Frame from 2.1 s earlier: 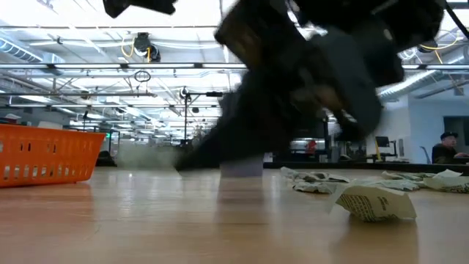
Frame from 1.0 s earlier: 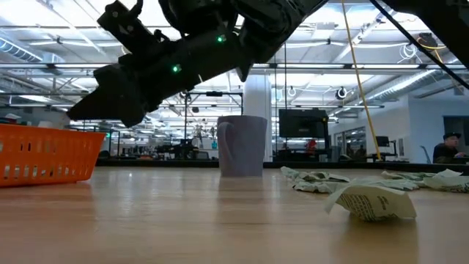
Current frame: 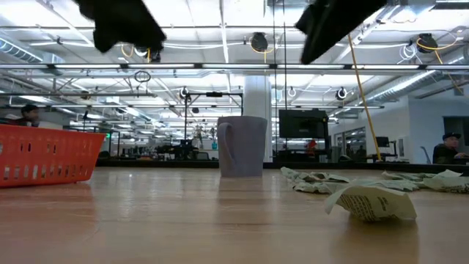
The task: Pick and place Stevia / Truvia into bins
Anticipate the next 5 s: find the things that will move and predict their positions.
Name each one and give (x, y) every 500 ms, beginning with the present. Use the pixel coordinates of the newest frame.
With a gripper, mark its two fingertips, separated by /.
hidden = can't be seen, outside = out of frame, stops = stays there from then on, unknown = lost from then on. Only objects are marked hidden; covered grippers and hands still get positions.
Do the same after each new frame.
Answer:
printed sweetener packet: (372, 202) (372, 202) (372, 202) (372, 202) (372, 202) (372, 202) (372, 202) (372, 202) (372, 202) (373, 205) (382, 216)
robot's left gripper: (165, 48)/(167, 39) (199, 117)/(205, 107) (231, 101)/(236, 89) (233, 102)/(238, 91) (234, 102)/(239, 92) (244, 83)/(250, 70) (243, 85)/(249, 73) (242, 88)/(248, 77) (271, 54)/(276, 41) (324, 113)/(334, 97) (335, 191)/(337, 201)
robot's right gripper: (308, 61)/(301, 67) (340, 29)/(329, 37) (347, 3)/(336, 13) outside/(333, 9) outside/(333, 9) outside/(333, 9) outside/(333, 9) outside/(333, 9) (338, 18)/(329, 28) (320, 47)/(314, 55) (318, 43)/(313, 51)

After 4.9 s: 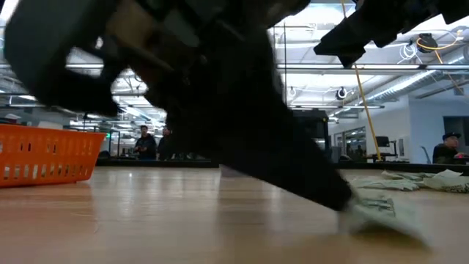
printed sweetener packet: (381, 218) (386, 208) (392, 197) (397, 187) hidden hidden hidden hidden hidden hidden hidden
robot's left gripper: (333, 181)/(337, 188) (346, 148)/(347, 154) (363, 176)/(367, 188) (352, 217)/(353, 218) (238, 88)/(238, 88) (3, 98)/(3, 98) outside outside (14, 102)/(5, 105) (115, 52)/(117, 50) (150, 46)/(152, 44)
robot's right gripper: (318, 43)/(313, 51) (318, 43)/(313, 51) (318, 43)/(313, 51) (318, 43)/(313, 51) (319, 44)/(313, 51) (320, 46)/(314, 54) (320, 46)/(314, 53) (320, 46)/(314, 53) (317, 59)/(311, 66) (296, 114)/(292, 116) (290, 166)/(287, 163)

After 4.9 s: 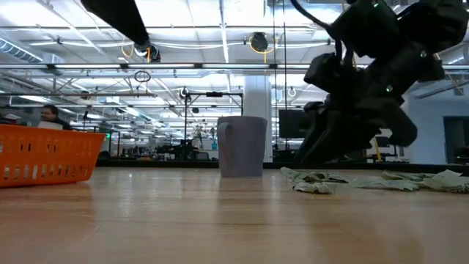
pale green sweetener packet: (317, 177) (309, 178) (297, 168) (258, 110) (163, 64) hidden hidden hidden hidden hidden hidden
pale green sweetener packet: (293, 175) (289, 178) (289, 177) (282, 179) (278, 180) stops
robot's left gripper: (145, 45)/(147, 42) (155, 50)/(158, 49) (155, 50)/(157, 49) (154, 49)/(154, 49) (138, 27)/(140, 27) (140, 11)/(145, 9) (140, 11)/(145, 9) (137, 14)/(142, 11) (159, 44)/(163, 36) (205, 71)/(206, 58) (279, 129)/(287, 127)
robot's right gripper: (297, 166)/(293, 163) (289, 191)/(287, 187) (279, 184)/(279, 183) (242, 87)/(242, 87) (169, 63)/(169, 63) (84, 80)/(84, 80) (72, 93)/(79, 95) (119, 68)/(124, 72) (282, 71)/(277, 76) (343, 62)/(333, 67) (350, 65)/(341, 70)

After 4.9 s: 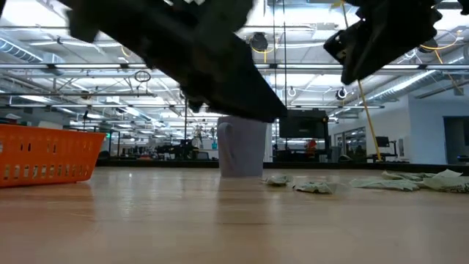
pale green sweetener packet: (317, 188) (317, 188) (317, 188) (317, 188) (317, 188) (317, 188) (317, 188) (317, 188) (315, 187) (293, 172) (210, 103)
robot's left gripper: (275, 114)/(283, 110) (274, 183)/(282, 185) (274, 184)/(275, 184) (163, 75)/(163, 75) (0, 118)/outside outside (54, 120)/(54, 120) (54, 120)/(55, 121) (55, 120)/(55, 121) (55, 120)/(56, 121) (92, 97)/(92, 98)
robot's right gripper: (352, 77)/(343, 82) (346, 47)/(340, 51) (345, 27)/(339, 33) (343, 25)/(336, 31) (342, 24)/(336, 31) (342, 27)/(335, 34) (339, 58)/(326, 61) (310, 138)/(291, 138) (305, 193)/(291, 191) (285, 191)/(281, 190) (212, 93)/(212, 93)

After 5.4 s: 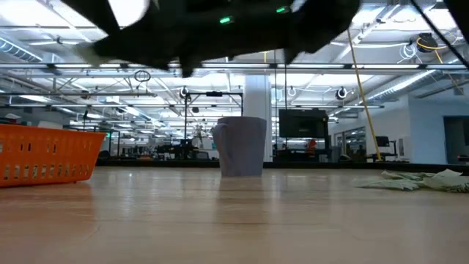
pale green sweetener packet: (384, 184) (384, 184) (384, 184) (384, 184) (384, 184) (384, 184) (384, 184) (382, 184) (375, 183) (348, 171) hidden
robot's left gripper: (117, 39)/(120, 39) (115, 33)/(119, 33) (112, 35)/(115, 35) (128, 21)/(133, 17) (137, 16)/(142, 10) (200, 49)/(207, 37) (289, 77)/(295, 67) (352, 146)/(363, 145) (345, 185)/(354, 187) (325, 155)/(326, 155) (141, 70)/(141, 70)
robot's right gripper: (103, 53)/(103, 53) (64, 103)/(69, 103) (65, 80)/(75, 82) (163, 63)/(165, 66) (264, 49)/(262, 54) (339, 69)/(336, 72) (337, 35)/(334, 41) stops

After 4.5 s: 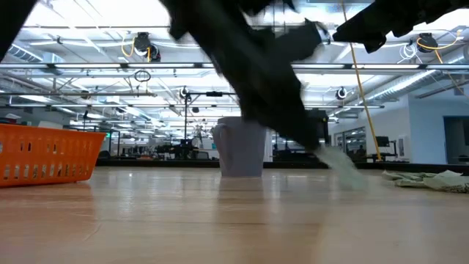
pale green sweetener packet: (451, 184) (451, 184) (451, 184) (451, 184) (451, 184) (451, 184) (450, 184) (414, 114) (345, 72) (304, 63) (303, 58)
robot's left gripper: (316, 147)/(316, 147) (130, 68)/(130, 68) outside (8, 136)/(8, 137) (36, 122)/(35, 123) (59, 119)/(59, 120) (64, 118)/(64, 119) (76, 115)/(77, 115) (175, 79)/(176, 78) (259, 22)/(259, 20) (277, 40)/(276, 35)
robot's right gripper: (336, 32)/(333, 38) (337, 36)/(334, 42) (338, 45)/(335, 50) (345, 46)/(340, 55) (391, 118)/(383, 125) (466, 148)/(449, 155) outside (460, 155)/(458, 156) (312, 83)/(311, 83) (314, 71)/(314, 72) (308, 71)/(308, 71)

